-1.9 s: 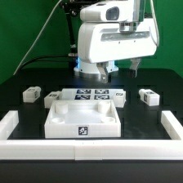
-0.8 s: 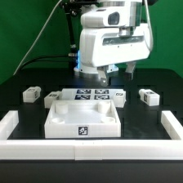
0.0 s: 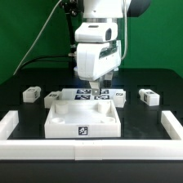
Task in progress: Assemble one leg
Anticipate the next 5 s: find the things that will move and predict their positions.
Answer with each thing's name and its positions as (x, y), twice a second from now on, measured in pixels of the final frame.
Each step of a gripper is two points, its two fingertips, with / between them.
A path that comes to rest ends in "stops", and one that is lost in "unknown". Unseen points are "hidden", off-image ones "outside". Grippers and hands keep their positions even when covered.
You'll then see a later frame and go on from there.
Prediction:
white square tabletop: (83, 119) (83, 119) (83, 119) (83, 119) (85, 120) (88, 120) (107, 124) (123, 127) (133, 128) stops
gripper: (97, 94)/(106, 87) (90, 99)/(89, 92) (90, 109)/(88, 100) (91, 111)/(90, 103) (90, 107)/(90, 106) (91, 107)/(91, 106) (110, 111)/(110, 110) (133, 114)/(132, 113) (136, 116)/(136, 115) (137, 120)/(134, 111) (137, 120)/(134, 110)

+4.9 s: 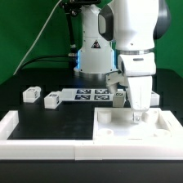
white table leg with tags: (150, 97) (150, 97) (150, 97) (150, 97) (150, 97) (150, 97) (150, 97) (150, 97) (150, 96) (153, 91) (155, 86)
gripper: (137, 120)/(133, 110) (138, 102)/(139, 95) (137, 100)/(142, 93) (133, 99)/(150, 93) (144, 97)/(164, 92) (144, 96)/(163, 91) (144, 95)/(163, 90) (139, 98)/(156, 93) (142, 98)/(153, 95) (144, 97)/(151, 95) (146, 89)/(155, 87)

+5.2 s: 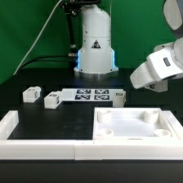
white table leg with tags: (156, 84) (155, 79) (155, 76) (157, 81) (157, 88) (155, 89) (155, 91) (166, 97) (162, 99) (165, 105) (167, 110)
gripper: (149, 84)/(157, 82) (150, 88)/(159, 86) (149, 78)/(158, 77) (147, 83)/(157, 81) (149, 92)/(160, 90) (148, 92)/(159, 90) (145, 94)/(157, 92) (157, 101)/(169, 98) (153, 103)/(166, 101) (152, 112)/(164, 110) (161, 114)/(173, 112)

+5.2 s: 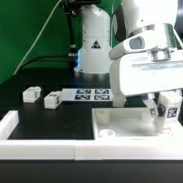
white table leg with tags: (168, 113) (165, 116) (162, 118) (162, 118) (162, 118) (162, 118) (162, 118) (164, 117) stops
gripper: (160, 116)/(171, 114) (157, 119)/(169, 118) (149, 121)/(176, 117) (151, 108)/(178, 104) (151, 105)/(178, 101) (148, 108)/(176, 100) (156, 109)/(169, 106) (156, 109)/(170, 106) (159, 107)/(173, 109) (160, 105)/(175, 111) (152, 106)/outside

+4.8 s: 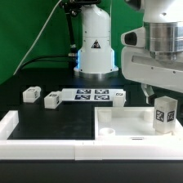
gripper: (155, 105)/outside (152, 109)/outside (151, 113)/(181, 107) (158, 111)/(172, 109) (156, 110)/(171, 111) (159, 109)/(171, 113) (161, 109)/(173, 114) (153, 109)/outside (152, 113)/(181, 108) (159, 112)/(174, 110) (156, 111)/(172, 112)

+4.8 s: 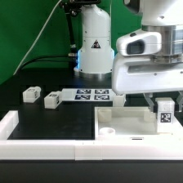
gripper: (158, 111)/(173, 111) (157, 111)/(170, 114) (159, 110)/(170, 115) (151, 110)/outside (151, 114)/outside (152, 115)/(175, 110) (157, 114)/(171, 111) (155, 112)/(170, 114) (159, 111)/(168, 116) (156, 108)/(176, 117) (151, 111)/outside

